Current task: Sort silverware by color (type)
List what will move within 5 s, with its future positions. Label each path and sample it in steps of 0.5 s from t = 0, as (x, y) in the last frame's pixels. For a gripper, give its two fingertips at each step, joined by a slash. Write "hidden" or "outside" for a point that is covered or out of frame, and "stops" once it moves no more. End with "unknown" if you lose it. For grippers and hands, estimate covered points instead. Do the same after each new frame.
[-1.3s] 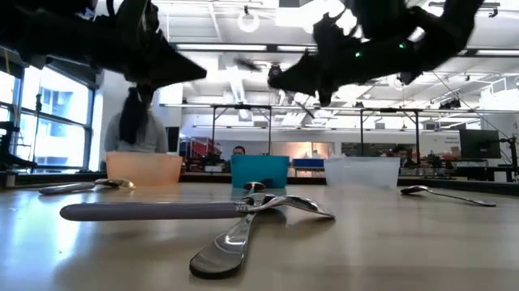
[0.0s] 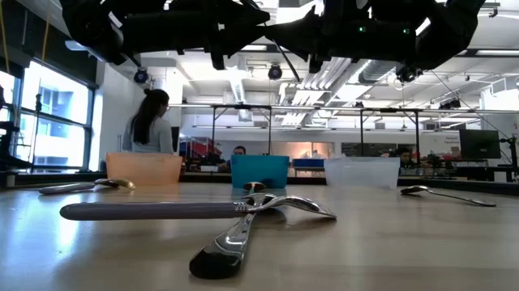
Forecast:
slim silver utensil: (274, 42) (238, 49) (202, 56) (166, 63) (153, 114) (144, 144) hidden hidden hidden hidden hidden
robot's left gripper: (267, 28)/(269, 18) (268, 17)/(268, 16) (253, 21)/(253, 20) (185, 79)/(185, 79) (150, 118)/(150, 118) (150, 150)/(150, 150) (146, 161)/(147, 161) (144, 150)/(148, 150) (175, 110)/(175, 110) (172, 113)/(172, 113) (127, 149)/(125, 148)
robot's right gripper: (267, 31)/(267, 31) (266, 37)/(266, 39) (266, 55)/(269, 64) (267, 73)/(271, 80) (268, 79)/(273, 85) (269, 86)/(274, 92) (269, 86)/(274, 92) (271, 94)/(276, 99) (281, 119)/(281, 120) (287, 129)/(287, 130) (286, 129)/(287, 130)

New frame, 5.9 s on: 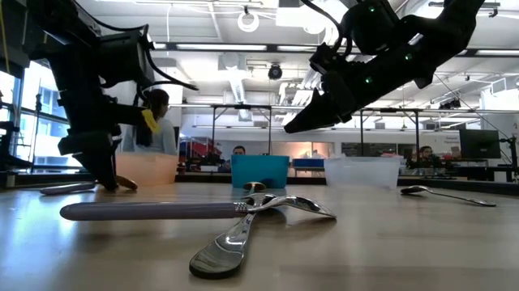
gold spoon: (111, 184) (120, 175) (163, 142) (206, 109) (243, 92) (258, 113) (256, 143) hidden hidden hidden hidden
robot's left gripper: (113, 185)/(111, 188) (122, 178)/(122, 178) (157, 140)/(157, 140) (226, 85)/(226, 84) (252, 74)/(252, 74) (263, 108)/(263, 108) (261, 138)/(261, 138) (259, 147)/(260, 144) (257, 137)/(260, 132) (264, 121)/(264, 121) (273, 112)/(273, 112)

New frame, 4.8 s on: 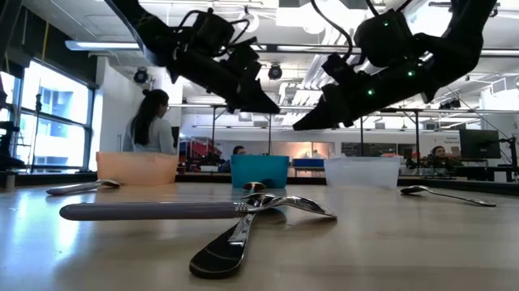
robot's left gripper: (279, 110)/(279, 110) (264, 119)/(264, 119) (263, 114)/(263, 114) (260, 104)/(260, 104) (253, 111)/(253, 111) (253, 112)/(253, 112) (237, 123)/(237, 123) (220, 103)/(220, 103) (220, 108)/(220, 108) stops
robot's right gripper: (294, 127)/(295, 127) (289, 118)/(289, 118) (277, 97)/(277, 97) (277, 99)/(277, 99) (280, 109)/(280, 109) (280, 109)/(280, 109) (281, 112)/(281, 112) (307, 106)/(307, 108) (320, 99)/(320, 110) (308, 126)/(300, 139) (308, 224)/(294, 209)

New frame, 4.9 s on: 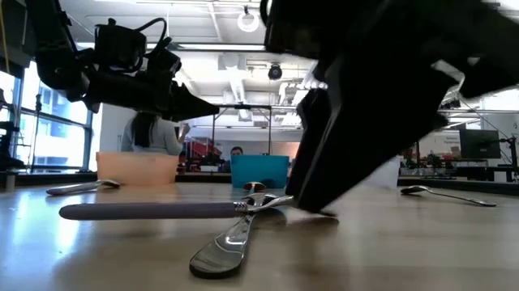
gray-handled fork: (197, 209) (206, 209) (238, 205) (280, 120) (338, 116) (360, 144) (364, 161) (365, 175) (366, 179) stops
broad-handled silver spoon: (235, 236) (238, 236) (321, 236) (340, 234) stops
robot's right gripper: (311, 206)/(296, 197) (314, 234)/(305, 223) (334, 209)/(323, 206) (323, 104)/(322, 110) (359, 111)/(366, 109) (366, 138)/(376, 137) (362, 154)/(373, 154) (361, 162)/(373, 161) (356, 153)/(365, 153) (306, 132)/(306, 132) (265, 123)/(265, 123)

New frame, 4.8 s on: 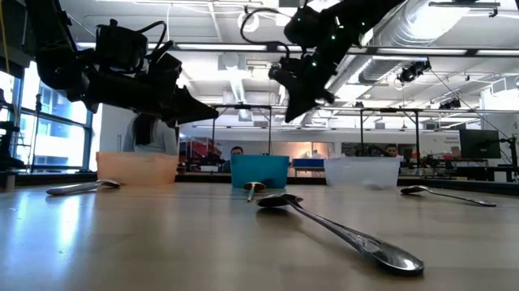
small silver spoon: (447, 196) (447, 196) (447, 196) (447, 196) (376, 166) (317, 129) (299, 101) (284, 78) (279, 77) (261, 79) (198, 105)
robot's left gripper: (218, 115)/(218, 115) (218, 116)/(218, 116) (218, 118)/(218, 118) (214, 129)/(214, 129) (212, 129)/(212, 129) (237, 89)/(237, 85) (278, 101)/(283, 91) (294, 89)/(295, 86) (288, 86)/(288, 86) (274, 89)/(274, 89) (188, 114)/(188, 114)
robot's right gripper: (287, 123)/(287, 123) (282, 123)/(282, 123) (414, 154)/(419, 155) (425, 202)/(442, 203) (363, 173)/(363, 174) (285, 84)/(285, 84) (280, 67)/(280, 67) (280, 67)/(280, 67) (281, 68)/(283, 71) (284, 74)/(293, 80) (297, 91)/(302, 93)

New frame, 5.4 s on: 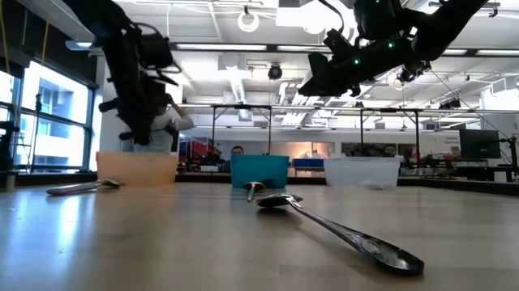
gray-handled spoon: (82, 188) (82, 188) (82, 188) (82, 188) (82, 188) (82, 188) (83, 188) (92, 186) (131, 167) (196, 130) (247, 111)
robot's left gripper: (146, 139)/(146, 139) (134, 164)/(134, 164) (134, 161)/(139, 162) (149, 122)/(154, 123) (157, 111)/(159, 111) (73, 150)/(80, 149) (92, 175)/(112, 171) (106, 186)/(116, 185) (157, 163)/(157, 163) (212, 113)/(212, 113) (254, 99)/(254, 99)
robot's right gripper: (299, 93)/(302, 94) (299, 93)/(301, 93) (299, 93)/(301, 93) (299, 93)/(301, 93) (301, 93)/(303, 94) (302, 95)/(304, 95) (302, 95)/(304, 95) (302, 94)/(304, 95) (302, 95)/(304, 95) (293, 101)/(297, 104) (273, 90)/(281, 102)

